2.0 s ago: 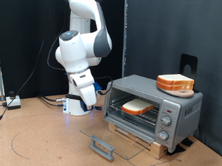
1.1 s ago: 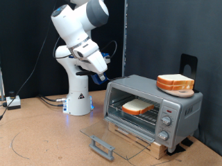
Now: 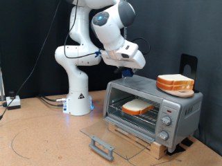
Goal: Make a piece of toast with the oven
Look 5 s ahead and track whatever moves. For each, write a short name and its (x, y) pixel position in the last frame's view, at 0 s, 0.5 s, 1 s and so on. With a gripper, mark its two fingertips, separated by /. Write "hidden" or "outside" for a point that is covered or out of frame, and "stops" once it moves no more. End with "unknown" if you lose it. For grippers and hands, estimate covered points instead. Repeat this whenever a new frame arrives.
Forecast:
black-handled fork with blue grip block: (127, 72) (132, 74) (137, 76) (139, 77) stops
gripper: (133, 72)/(125, 71) (141, 75)/(134, 73) (144, 79)/(135, 77) (150, 72)/(136, 72) (148, 58)/(133, 60) (142, 61)/(128, 63) (127, 64)/(115, 66) (116, 66)/(104, 67) (123, 64)/(117, 58) (121, 66)/(118, 55) (114, 70)/(119, 56)

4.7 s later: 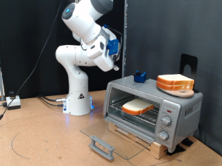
glass oven door with gray handle: (115, 139) (115, 139) (115, 139) (115, 139) (115, 139) (115, 139) (115, 139) (115, 139) (115, 139) (115, 137) (116, 134)
gripper: (118, 68)/(119, 55) (113, 71)/(118, 56) (98, 85)/(107, 69) (88, 93)/(98, 77) (73, 102)/(85, 87) (72, 103)/(83, 87) (73, 109)/(83, 92) (74, 122)/(84, 105) (74, 137)/(85, 121) (83, 138)/(92, 122) (89, 125)/(95, 109)

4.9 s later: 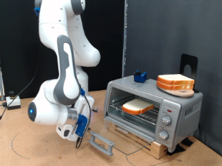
glass oven door with gray handle: (116, 136) (117, 127) (121, 120) (125, 115) (128, 113) (131, 110) stops
gripper: (89, 129)/(96, 113) (89, 115)/(94, 99) (96, 111)/(101, 94) (101, 102)/(105, 85) (111, 96)/(115, 79) (109, 98)/(115, 82) (93, 104)/(103, 89) (87, 108)/(97, 93) (92, 109)/(100, 91) (98, 112)/(105, 93) (106, 117)/(110, 96)

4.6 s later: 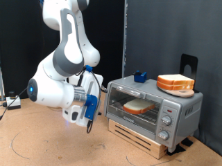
gripper: (100, 113)/(106, 93) (108, 119)/(112, 98) (114, 119)/(116, 98) (126, 131)/(129, 109) (134, 144)/(138, 121) (142, 150)/(145, 129) (151, 145)/(154, 126) (159, 144)/(162, 125) (161, 141)/(163, 127) (162, 138)/(163, 133) (163, 137)/(163, 134)

